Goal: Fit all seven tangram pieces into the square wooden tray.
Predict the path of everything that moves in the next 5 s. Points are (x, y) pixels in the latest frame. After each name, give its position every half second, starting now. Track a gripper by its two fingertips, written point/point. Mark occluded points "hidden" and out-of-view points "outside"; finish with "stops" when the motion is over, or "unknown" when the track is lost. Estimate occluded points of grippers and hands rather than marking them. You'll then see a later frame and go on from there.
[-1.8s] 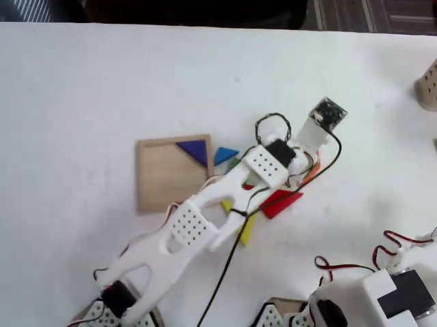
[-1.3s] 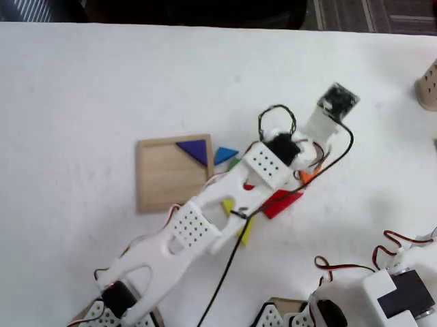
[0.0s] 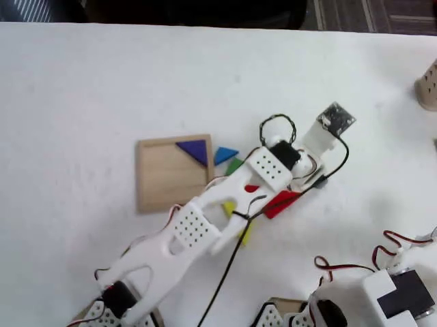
orange parallelogram piece: hidden hidden hidden hidden hidden hidden (186, 143) (166, 151) (169, 167) (167, 164) (165, 162)
left gripper: (292, 163)/(310, 180) (296, 170)/(306, 181) (296, 170)/(306, 181) (271, 157)/(282, 167) (246, 145)/(258, 153) (216, 136)/(228, 143) (179, 140)/(192, 146) (160, 156)/(174, 162) (162, 165)/(175, 170) (160, 162)/(173, 168) (158, 161)/(171, 166)
right gripper: outside outside outside outside outside outside outside (385, 210)/(394, 215) (324, 188)/(332, 189) (294, 186)/(302, 185) (294, 189)/(302, 187)

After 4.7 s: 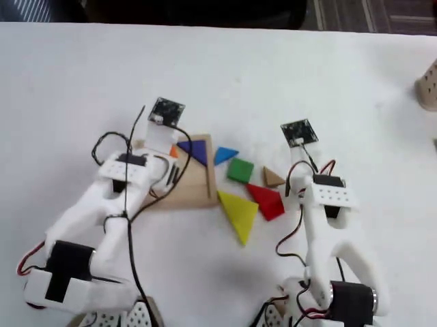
orange parallelogram piece: (165, 162) (165, 162) hidden (166, 162) (167, 163) (169, 165) (177, 172) (183, 176) (186, 177) (195, 178) (200, 177)
left gripper: (158, 161)/(171, 166) (156, 160)/(172, 165) (147, 155)/(170, 161) (143, 159)/(163, 162) (149, 162)/(161, 165) (148, 165)/(159, 167) (160, 168)/(169, 170) (168, 170)/(176, 172) (171, 172)/(178, 174) (179, 174)/(186, 176) (182, 175)/(189, 177)

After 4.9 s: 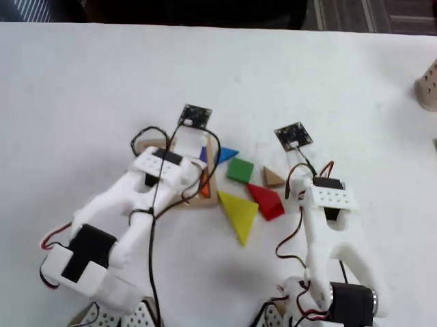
left gripper: (184, 176)/(192, 178) (172, 171)/(180, 173) (177, 170)/(184, 171) (182, 168)/(189, 170) (188, 168)/(195, 170) (187, 169)/(194, 170) (186, 177)/(193, 179) (188, 178)/(195, 179) (188, 177)/(195, 179) (161, 178)/(168, 179) (126, 179)/(133, 181)

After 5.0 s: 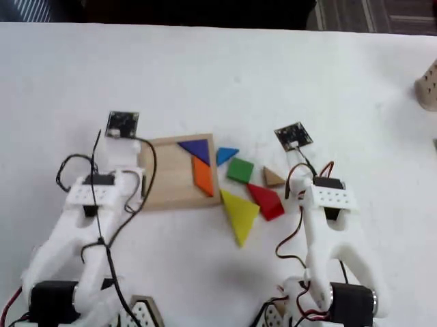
left gripper: (126, 179)/(133, 181) (126, 179)/(133, 180) (126, 179)/(133, 181) (126, 179)/(133, 181) (126, 179)/(133, 181) (126, 179)/(133, 181) (126, 179)/(133, 181) (110, 176)/(117, 176) (96, 175)/(103, 175) (82, 174)/(89, 173) (79, 174)/(87, 172)
right gripper: (294, 189)/(302, 187) (284, 176)/(296, 171) (270, 179)/(284, 171) (265, 184)/(281, 173) (263, 183)/(279, 172) (267, 181)/(279, 172) (266, 177)/(277, 169) (234, 172)/(244, 164) (199, 171)/(209, 163) (164, 170)/(174, 162) (155, 173)/(168, 162)

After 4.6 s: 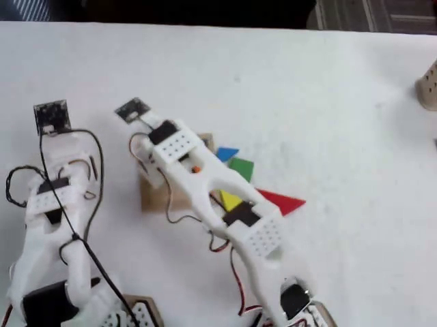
left gripper: (79, 174)/(87, 172) (79, 174)/(87, 172) (87, 173)/(94, 172) (96, 173)/(103, 172) (119, 174)/(127, 175) (141, 176)/(150, 177) (148, 177)/(156, 179) (154, 179)/(163, 180) (160, 176)/(167, 177) (162, 169)/(169, 169) (165, 163)/(171, 164)
right gripper: (157, 170)/(167, 162) (155, 173)/(168, 162) (194, 180)/(208, 170) (245, 187)/(258, 181) (275, 189)/(290, 186) (280, 190)/(298, 187) (279, 191)/(296, 187) stops

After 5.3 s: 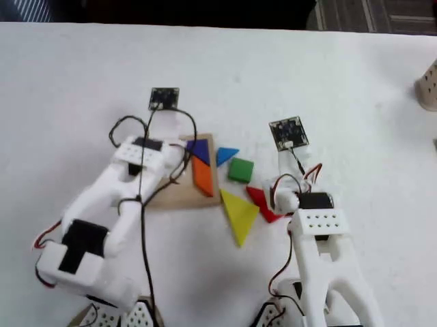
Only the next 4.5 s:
left gripper: (167, 160)/(173, 161) (162, 147)/(169, 147) (156, 143)/(163, 143) (162, 150)/(169, 150) (174, 160)/(181, 161) (171, 155)/(178, 156) (159, 151)/(166, 151) (143, 150)/(151, 149) (127, 148)/(136, 148) (121, 148)/(140, 146)
right gripper: (277, 191)/(294, 187) (277, 191)/(294, 187) (277, 191)/(294, 187) (277, 191)/(294, 187) (277, 191)/(294, 187) (277, 191)/(294, 187) (278, 191)/(295, 187) (280, 189)/(297, 188) (282, 188)/(299, 188) (270, 185)/(290, 183)

